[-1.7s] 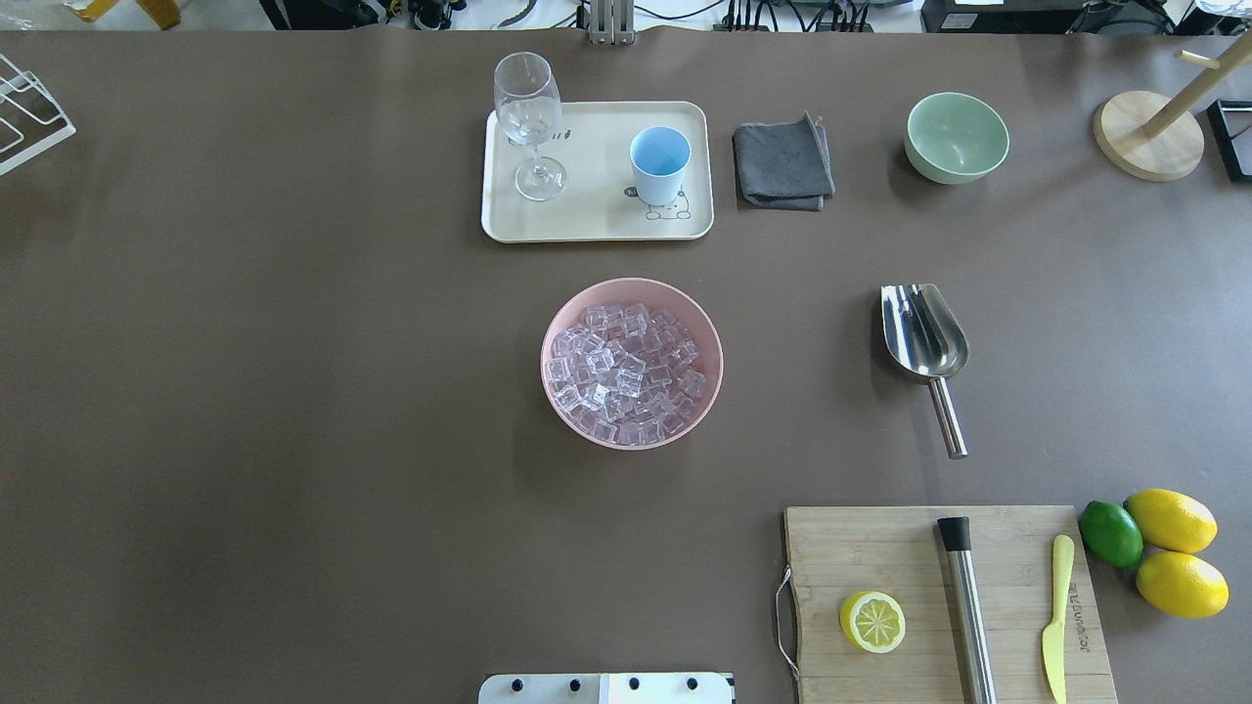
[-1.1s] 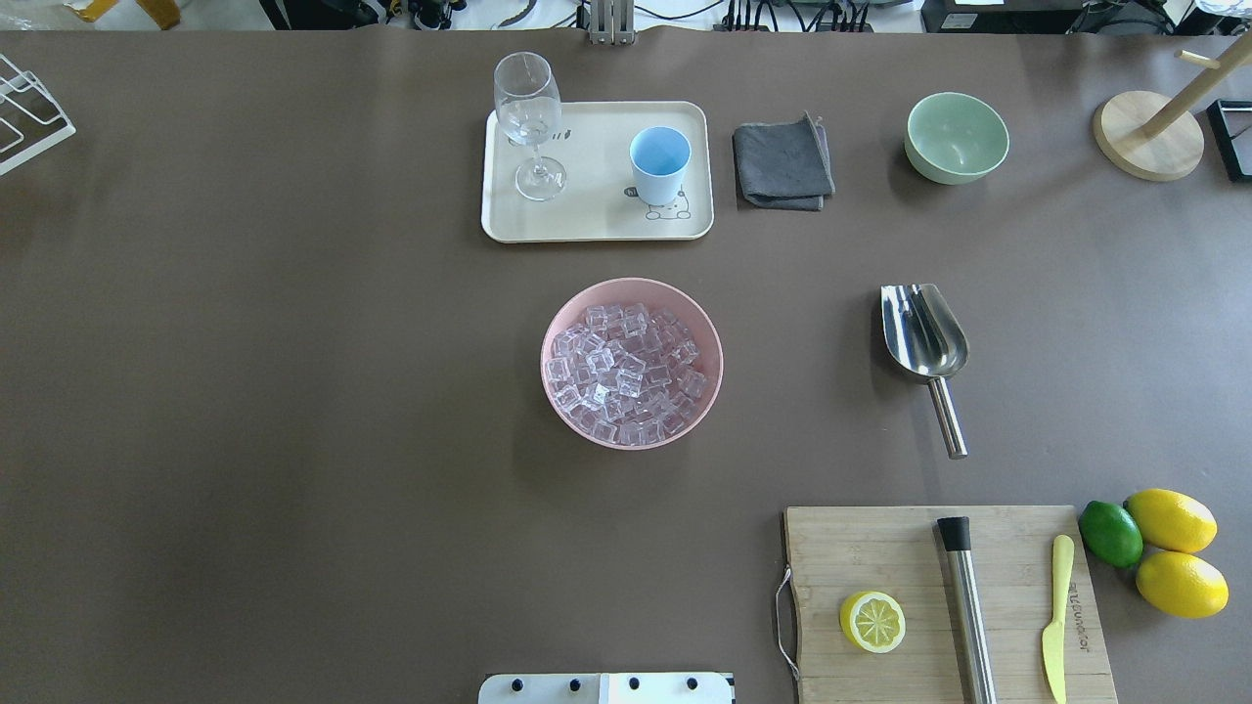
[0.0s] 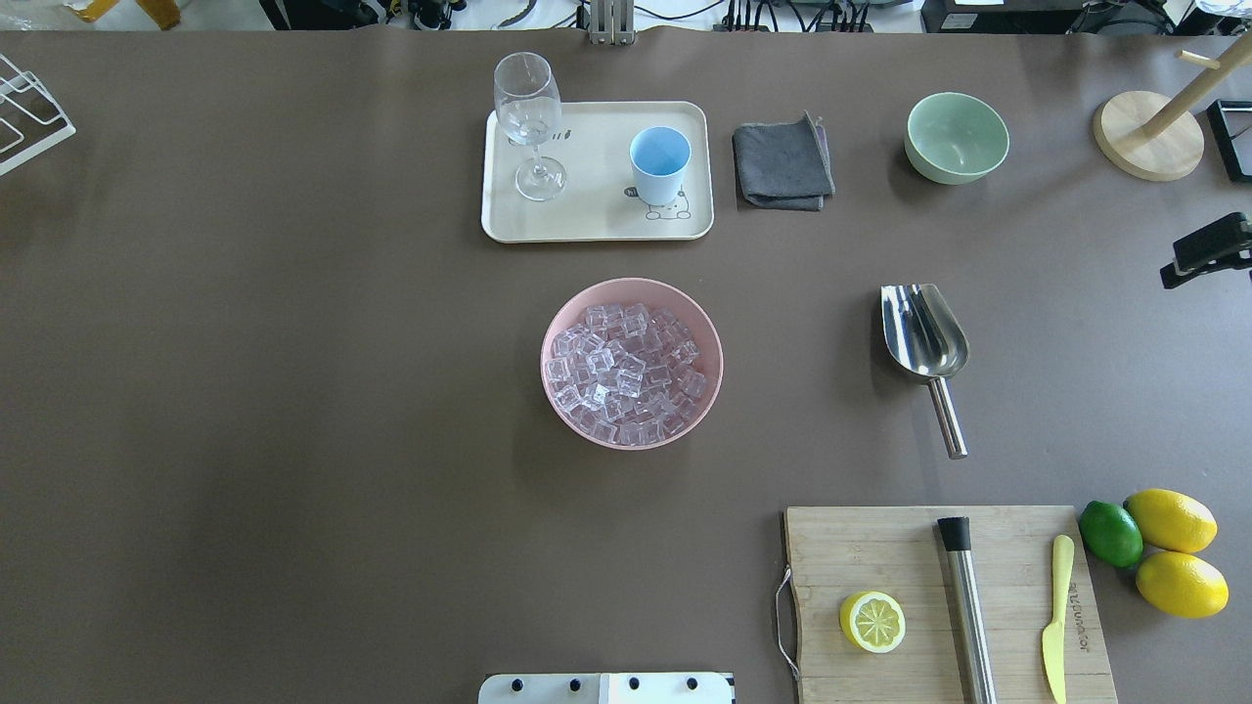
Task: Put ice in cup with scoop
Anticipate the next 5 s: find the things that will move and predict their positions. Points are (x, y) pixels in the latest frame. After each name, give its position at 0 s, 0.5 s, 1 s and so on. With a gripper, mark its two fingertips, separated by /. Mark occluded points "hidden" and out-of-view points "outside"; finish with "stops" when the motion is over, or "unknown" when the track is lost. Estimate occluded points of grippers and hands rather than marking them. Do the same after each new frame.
robot's left gripper: outside outside (20, 248)/(43, 297) (153, 276)/(157, 333) (241, 271)/(232, 335) (346, 295)/(334, 361) (374, 311)/(360, 375) (370, 322)/(352, 385) (378, 322)/(359, 386) (393, 310)/(375, 375) (409, 287)/(393, 353)
robot's right gripper: (1170, 282)/outside (1009, 338)/(1089, 340) (929, 403)/(1008, 399) (913, 415)/(985, 409) (903, 435)/(975, 429) (915, 449)/(985, 441) (923, 444)/(980, 437) (921, 437)/(977, 432) (922, 436)/(966, 432) stops

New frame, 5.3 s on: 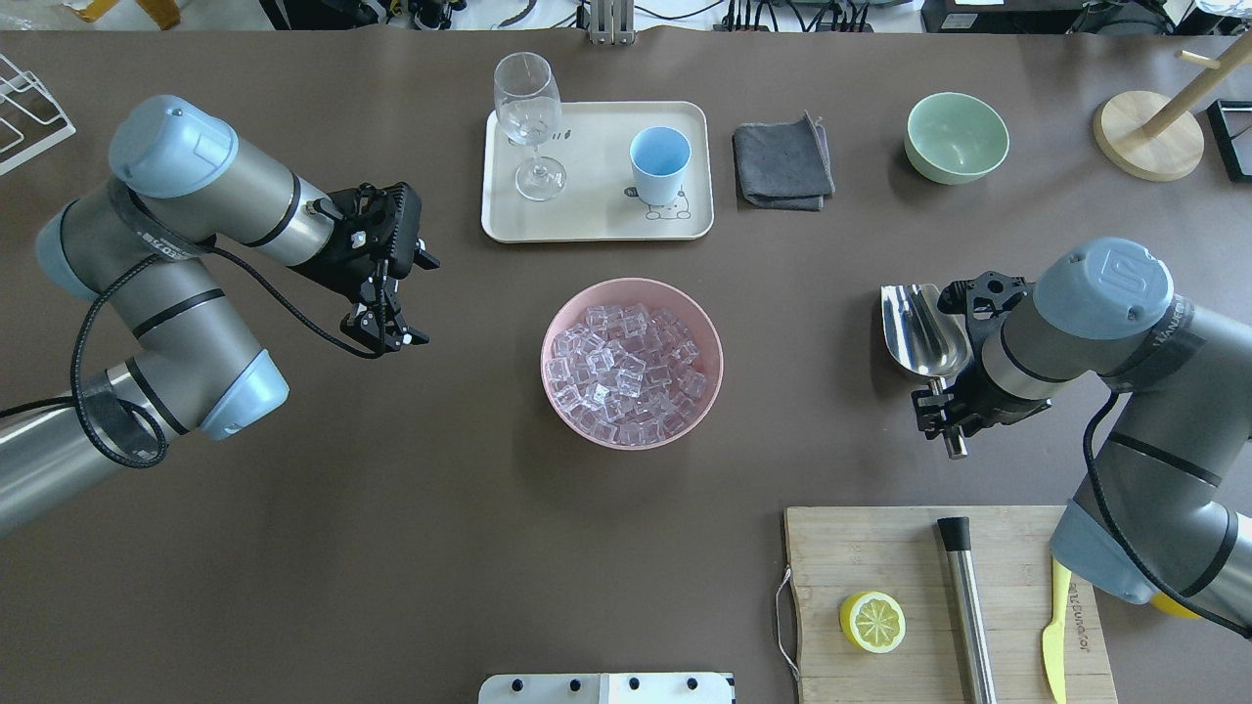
metal ice scoop: (927, 352) (927, 352) (941, 328) (973, 255) (993, 233) (965, 263) (943, 330) (876, 372) (818, 373) (763, 362) (738, 363)
robot's left gripper: (433, 274)/(421, 341) (458, 279)/(445, 346) (479, 300)/(464, 366) (513, 332)/(495, 398) (513, 338)/(496, 404) (509, 336)/(492, 402) (508, 333)/(491, 399) (508, 329)/(492, 395) stops
robot's right gripper: (925, 433)/(960, 430) (933, 432)/(949, 431) (946, 421)/(963, 419) (1015, 340)/(1031, 332) (1050, 313)/(1064, 301) (1059, 313)/(1067, 297) (1057, 366)/(1059, 346) (990, 412)/(993, 391) (914, 402)/(920, 383) (842, 390)/(850, 371) (831, 402)/(839, 384)

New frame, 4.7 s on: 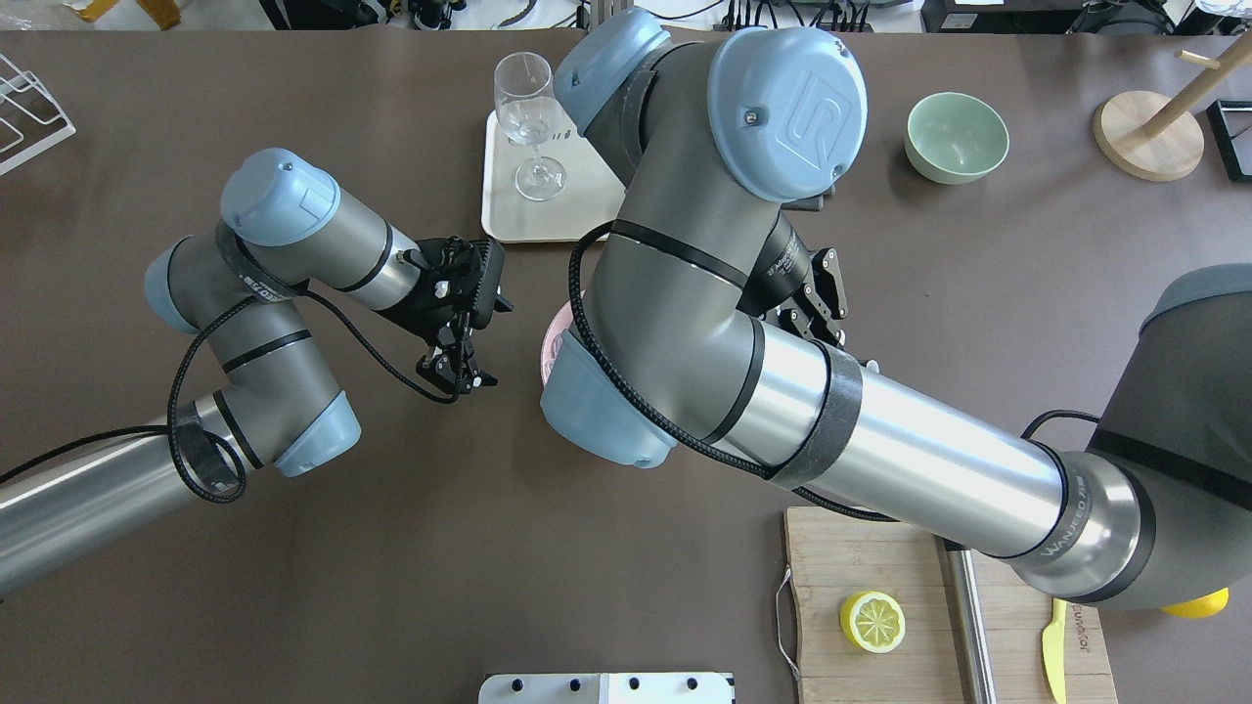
metal ice scoop: (743, 358) (735, 365) (724, 368) (716, 367) (708, 365) (698, 363) (683, 362) (667, 365) (666, 373) (660, 375) (653, 378)
pink bowl of ice cubes: (632, 364) (632, 364) (632, 364) (632, 364) (632, 364) hidden hidden (616, 366) (609, 369) (603, 368) (594, 370)
robot's left gripper: (504, 316)/(488, 383) (511, 320)/(495, 387) (512, 320)/(496, 388) (507, 324)/(491, 391) (510, 332)/(492, 400) (514, 330)/(495, 399) (517, 307)/(501, 378) (515, 318)/(504, 389) (516, 334)/(507, 403) (505, 341)/(497, 410) (501, 342)/(492, 410)
robot's right gripper: (835, 395)/(843, 377) (828, 406)/(836, 388) (817, 408)/(824, 390) (807, 404)/(814, 386) (801, 401)/(809, 384) (790, 396)/(798, 379) (780, 394)/(788, 376) (751, 388)/(758, 371) (750, 406)/(756, 389) (742, 402)/(747, 385) (740, 406)/(745, 388)

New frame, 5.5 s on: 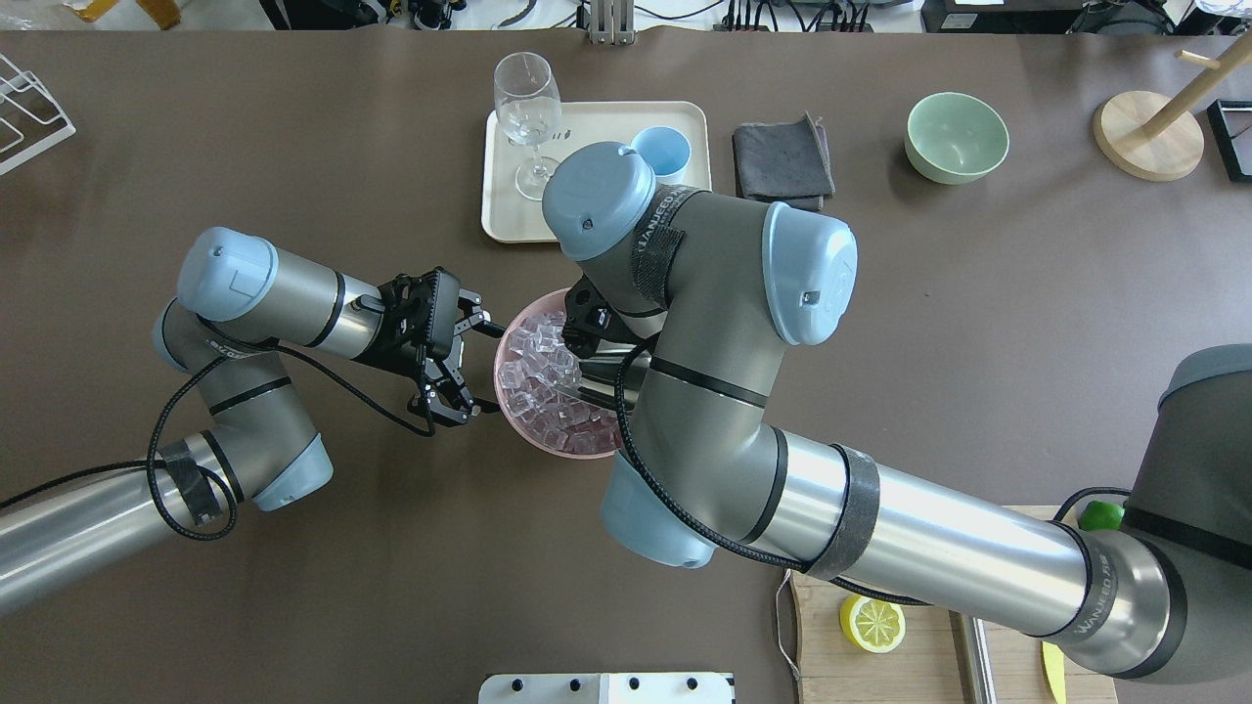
robot's right gripper: (725, 405)/(729, 387) (729, 407)/(732, 389) (729, 408)/(732, 391) (731, 409)/(734, 391) (744, 413)/(748, 395) (727, 406)/(731, 388) (713, 402)/(718, 384) (710, 402)/(716, 384) (723, 422)/(730, 404) (707, 454)/(718, 438) (694, 454)/(705, 439)

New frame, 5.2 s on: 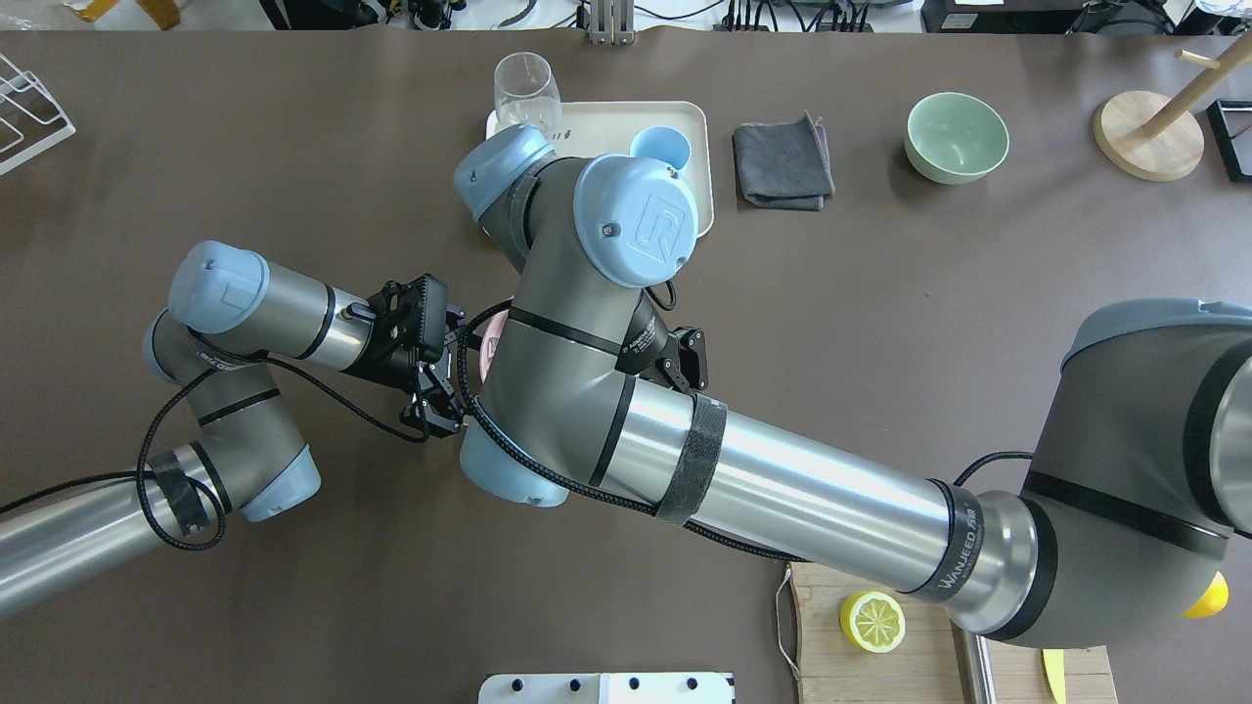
pink bowl of ice cubes: (569, 356) (563, 355) (562, 353) hidden hidden hidden hidden hidden hidden (550, 334) (556, 328)
robot's right gripper: (689, 453)/(700, 438) (678, 452)/(690, 437) (696, 456)/(709, 441) (717, 456)/(730, 440) (716, 439)/(728, 423) (720, 431)/(731, 415) (700, 422)/(711, 407) (677, 412)/(687, 397) (669, 405)/(679, 390) (670, 389)/(678, 373) (680, 381)/(686, 365)

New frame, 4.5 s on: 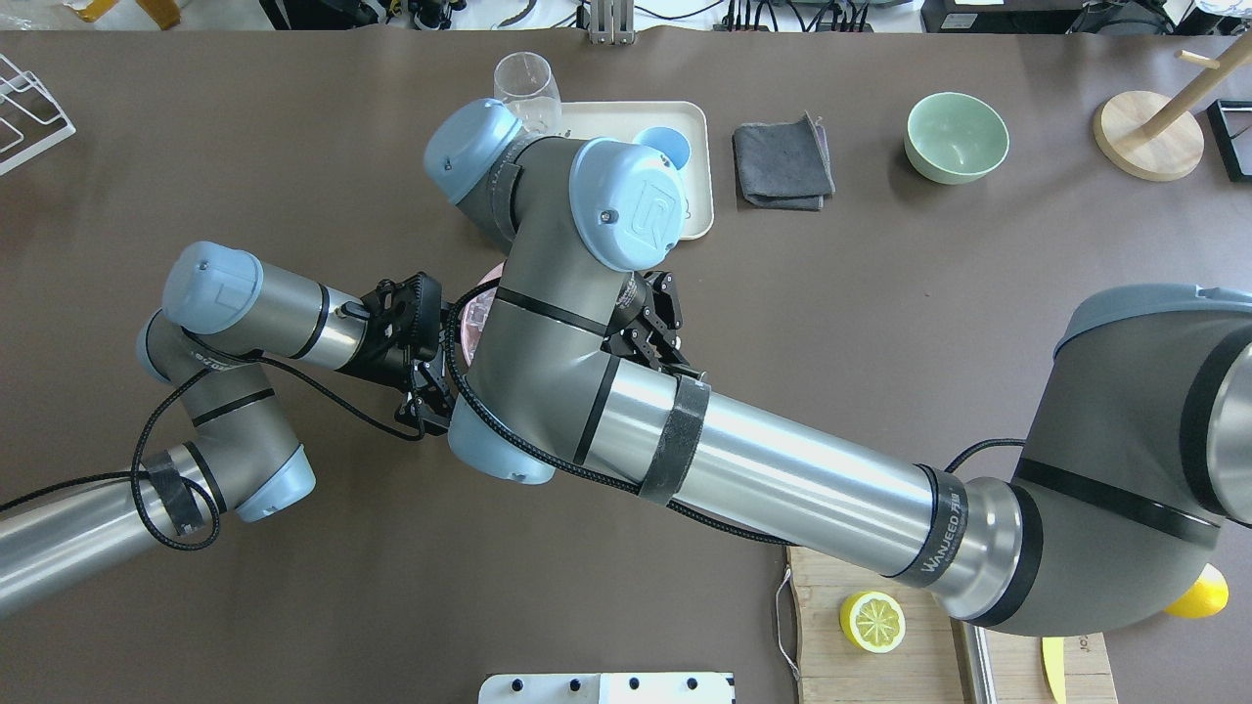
metal ice scoop: hidden (606, 344) (626, 357) (633, 360) (651, 353) (662, 328) (677, 301) (715, 268) (753, 235) (770, 218) (763, 219)
pink bowl of ice cubes: (550, 334) (557, 327) (578, 335) (585, 338) (584, 336) stops
robot's left gripper: (481, 351)/(478, 417) (481, 352)/(478, 417) (481, 352)/(478, 418) (481, 353)/(478, 418) (481, 353)/(477, 419) (481, 354)/(477, 419) (469, 343)/(465, 408) (451, 339)/(448, 403) (440, 338)/(442, 400) (400, 323)/(409, 383) (337, 305)/(354, 363)
robot's right gripper: (671, 388)/(679, 372) (682, 381)/(689, 365) (719, 388)/(724, 371) (729, 390)/(734, 373) (753, 400)/(757, 383) (753, 405)/(756, 387) (774, 364)/(780, 347) (861, 340)/(871, 326) (859, 317)/(872, 306) (835, 294)/(847, 284) (818, 271)/(831, 261)

